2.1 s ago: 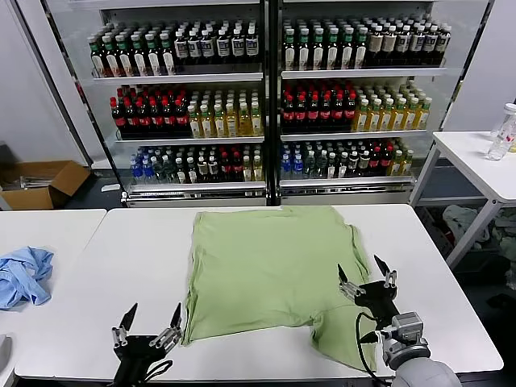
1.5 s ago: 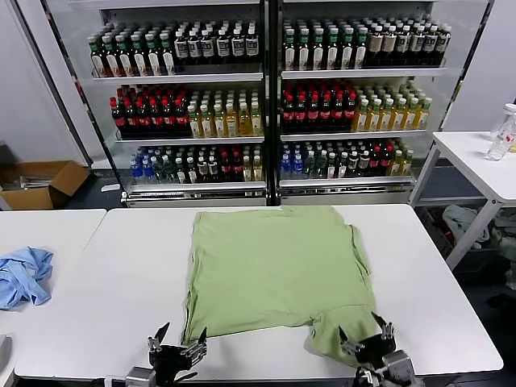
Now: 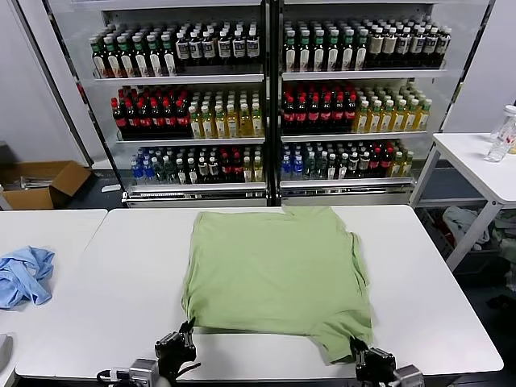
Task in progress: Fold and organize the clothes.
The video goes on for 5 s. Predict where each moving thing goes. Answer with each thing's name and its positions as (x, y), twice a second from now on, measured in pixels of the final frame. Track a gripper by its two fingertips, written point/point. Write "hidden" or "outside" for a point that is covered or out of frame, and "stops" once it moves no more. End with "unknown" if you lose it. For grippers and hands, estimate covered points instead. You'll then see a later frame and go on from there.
light green shirt: (279, 275) (276, 260) (274, 250) (272, 250) (272, 250) (272, 250) (276, 254) (280, 259) (278, 272) (275, 288) (273, 298)
robot's left gripper: (192, 314)/(194, 314) (187, 288)/(189, 288) (193, 272)/(195, 272) (184, 260)/(199, 261) (175, 273)/(206, 274) (183, 272)/(204, 272) (191, 272)/(195, 272) (196, 282)/(197, 281) (179, 308)/(180, 308) (154, 319)/(165, 317) (131, 281)/(161, 277)
robot's right gripper: (354, 347)/(352, 347) (350, 284)/(348, 284) (338, 244)/(336, 245) (337, 242)/(324, 249) (367, 249)/(338, 261) (370, 279)/(344, 286) (362, 288)/(353, 290) (362, 299)/(360, 299) (369, 323)/(367, 324) (380, 308)/(364, 314) (367, 256)/(336, 264)

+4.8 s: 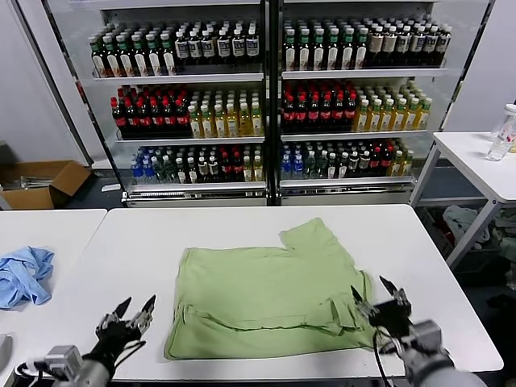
light green shirt: (273, 298) (273, 298) (273, 298) (273, 298) (273, 298) (274, 297) (276, 302) (278, 312) (280, 318) stops
robot's left gripper: (132, 296)/(157, 294) (147, 264)/(178, 260) (174, 251)/(201, 248) (191, 254)/(208, 252) (200, 256)/(202, 256) (197, 248)/(199, 247) (191, 257)/(193, 257) (194, 286)/(196, 286) (184, 293)/(203, 294) (173, 299)/(205, 296) (185, 303)/(201, 302)
robot's right gripper: (379, 278)/(350, 286) (351, 231)/(322, 237) (342, 227)/(316, 231) (336, 239)/(315, 242) (330, 250)/(324, 251) (331, 238)/(329, 239) (348, 241)/(345, 241) (364, 281)/(362, 281) (368, 298)/(349, 302) (370, 298)/(338, 307) (368, 290)/(336, 299)

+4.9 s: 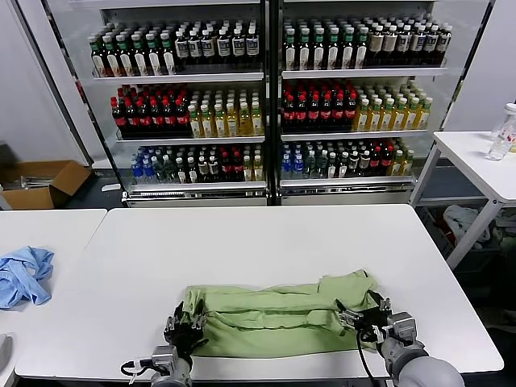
light green shirt: (280, 318) (263, 314) (166, 305) (188, 301) (202, 300) (204, 301) (206, 303) (207, 302) (208, 301) (209, 300) (185, 297)
robot's left gripper: (183, 302)/(203, 300) (169, 297)/(171, 297) (73, 277)/(75, 277) (127, 243)/(129, 242) (198, 248)/(199, 247) (224, 264)/(236, 261) (171, 272)/(200, 265) (148, 295)/(178, 287) (160, 299)/(180, 291) (171, 294)/(175, 291) (157, 285)/(158, 284)
robot's right gripper: (368, 294)/(336, 302) (371, 277)/(340, 286) (375, 265)/(343, 274) (373, 266)/(342, 275) (370, 266)/(338, 274) (367, 263)/(337, 271) (365, 262)/(335, 270) (369, 261)/(339, 269) stops

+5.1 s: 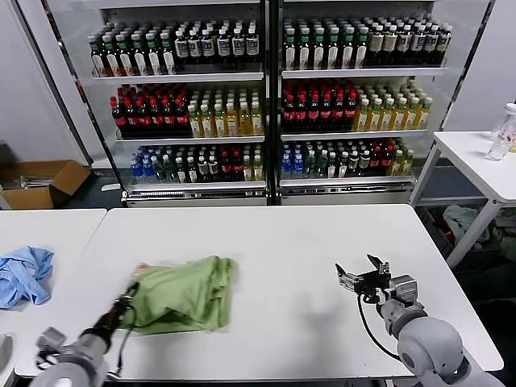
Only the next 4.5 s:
light green shirt: (179, 296) (82, 277) (135, 277) (168, 275) (200, 273) (219, 272) (219, 272) (245, 262) (257, 260) (269, 258)
robot's left gripper: (144, 284)/(145, 283) (58, 248)/(59, 247) (160, 259)/(161, 258) (246, 253)/(248, 253) (254, 237)/(271, 238) (165, 252)/(196, 247) (121, 260)/(153, 252) (118, 261)/(151, 253) (128, 264)/(161, 256) (130, 268)/(164, 261)
robot's right gripper: (368, 258)/(338, 266) (359, 257)/(328, 265) (351, 255)/(319, 264) (360, 251)/(327, 258) (349, 249)/(318, 256) (291, 255)/(263, 258) (262, 265)/(245, 267) (277, 258)/(274, 258) (324, 235)/(314, 238) (358, 231)/(328, 240)

